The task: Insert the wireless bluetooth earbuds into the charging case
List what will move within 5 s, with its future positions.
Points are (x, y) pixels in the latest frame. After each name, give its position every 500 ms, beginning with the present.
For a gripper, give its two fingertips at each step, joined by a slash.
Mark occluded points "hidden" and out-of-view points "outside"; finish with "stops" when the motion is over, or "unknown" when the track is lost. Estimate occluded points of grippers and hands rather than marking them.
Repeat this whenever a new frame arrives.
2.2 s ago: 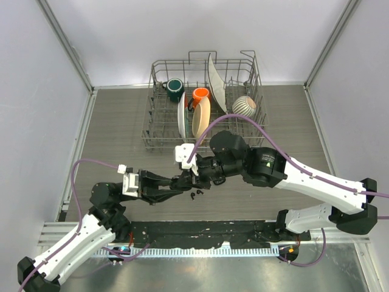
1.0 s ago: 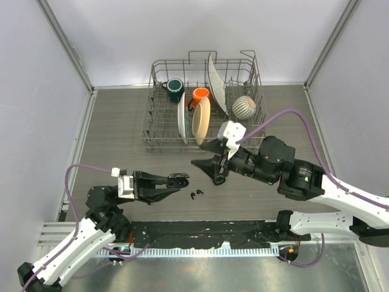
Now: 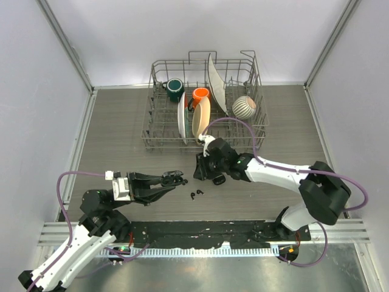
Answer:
robot's right gripper: (195, 177)/(199, 175) (182, 180)/(185, 179) (180, 180)/(182, 179) (183, 178)/(185, 178) (183, 178)/(185, 179) (182, 179)/(185, 179) (183, 181)/(186, 181) (184, 181)/(187, 181) (190, 184)/(193, 184) stops

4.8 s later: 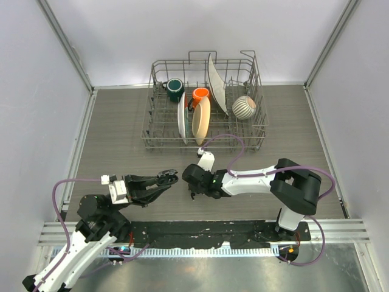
black earbud: hidden hidden hidden hidden hidden hidden hidden hidden hidden (189, 173) (196, 166)
robot's right gripper: (191, 183)/(193, 184) (191, 184)/(195, 184) (191, 184)/(195, 184) (190, 184)/(194, 184) (190, 184)/(194, 184) (190, 183)/(193, 183) (191, 183)/(193, 183) (192, 183)/(192, 183) (193, 183)/(193, 183) (190, 175)/(190, 175) (199, 164)/(199, 164)

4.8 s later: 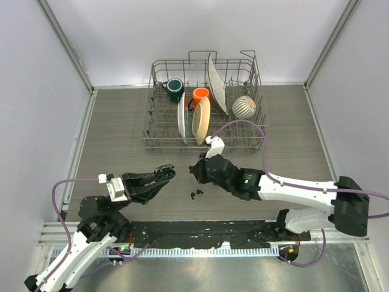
black oblong charging case: (165, 172) (165, 173) (170, 180) (172, 181) (173, 183) (175, 184) (175, 187) (175, 187) (174, 187) (174, 184) (173, 181)
black earbud: (191, 169) (205, 162) (198, 171) (196, 177) (194, 183) (191, 188) hidden hidden hidden hidden hidden
robot's left gripper: (165, 172)/(168, 178) (166, 173)/(168, 179) (170, 180)/(172, 186) (173, 182)/(174, 189) (175, 183)/(176, 190) (175, 184)/(176, 191) (177, 186)/(177, 193) (176, 188)/(176, 195) (176, 187)/(176, 194) (176, 184)/(177, 191) (175, 181)/(176, 188)
robot's right gripper: (193, 169)/(193, 169) (208, 163)/(208, 163) (202, 170)/(202, 170) (197, 180)/(197, 179) (195, 184)/(195, 183) (195, 187)/(195, 187) (186, 188)/(186, 187) (185, 187)/(185, 187) (182, 187)/(182, 187) (182, 183)/(182, 183) (185, 184)/(183, 173)

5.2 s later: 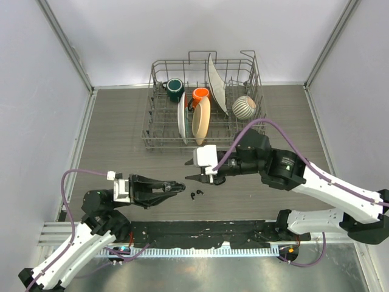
black oblong charging case: (174, 187) (172, 181) (169, 175) (167, 172) (166, 167) (167, 174) (169, 180) (167, 179) (169, 178) (168, 173) (168, 176)
robot's left gripper: (175, 184)/(176, 191) (171, 180)/(173, 186) (168, 172)/(170, 178) (170, 168)/(173, 173) (166, 166)/(169, 169) (167, 175)/(170, 176) (169, 182)/(172, 181) (166, 179)/(169, 178) (170, 179)/(173, 177) (168, 173)/(171, 170) (167, 177)/(172, 173)
robot's right gripper: (186, 177)/(185, 164) (191, 156)/(199, 141) (176, 155)/(183, 150) (167, 165)/(173, 160) (190, 167)/(201, 163) (209, 164)/(223, 165) (213, 165)/(227, 168) (209, 167)/(224, 170) (208, 168)/(223, 171) (205, 170)/(220, 172) (204, 170)/(219, 172)

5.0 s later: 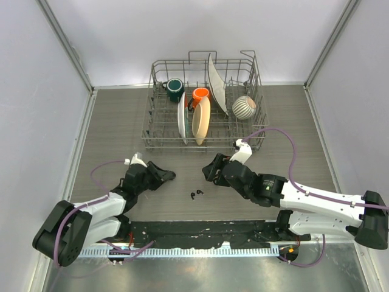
black rounded charging case: (219, 179) (219, 179) (219, 179) (219, 179) (219, 179) (219, 179) (218, 178) (215, 177) hidden (210, 179) hidden
robot's left gripper: (167, 177)/(171, 173) (165, 179)/(173, 172) (153, 182)/(162, 174) (148, 169)/(159, 165) (146, 165)/(162, 160) (149, 166)/(165, 167) (145, 164)/(160, 163) (138, 161)/(152, 158) (145, 163)/(158, 162) (148, 161)/(162, 163) (157, 165)/(171, 169)
robot's right gripper: (204, 170)/(219, 172) (205, 168)/(220, 171) (213, 165)/(228, 168) (217, 165)/(232, 174) (222, 170)/(235, 182) (215, 172)/(234, 175) (210, 169)/(227, 171) (210, 176)/(225, 178) (202, 183)/(217, 185) (207, 174)/(225, 171) (205, 179)/(220, 173)

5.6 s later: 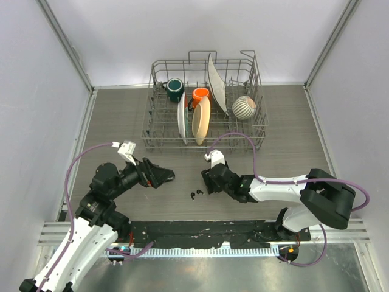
black rounded charging case: hidden hidden hidden hidden hidden (194, 173) (194, 172) (194, 171) (194, 171) (190, 168) (186, 165)
robot's left gripper: (159, 166)/(172, 170) (159, 169)/(173, 171) (158, 170)/(172, 171) (157, 167)/(170, 167) (168, 166)/(179, 167) (178, 168)/(183, 172) (186, 173)/(191, 177) (192, 173)/(195, 176) (194, 174)/(196, 175) (192, 171)/(194, 173) (180, 164)/(182, 168)
robot's right gripper: (207, 183)/(219, 177) (207, 184)/(218, 178) (206, 184)/(215, 178) (203, 178)/(211, 171) (194, 187)/(199, 175) (195, 180)/(201, 168) (193, 179)/(199, 167) (191, 179)/(198, 167) (192, 179)/(198, 167) (191, 178)/(199, 166) (207, 164)/(220, 157)

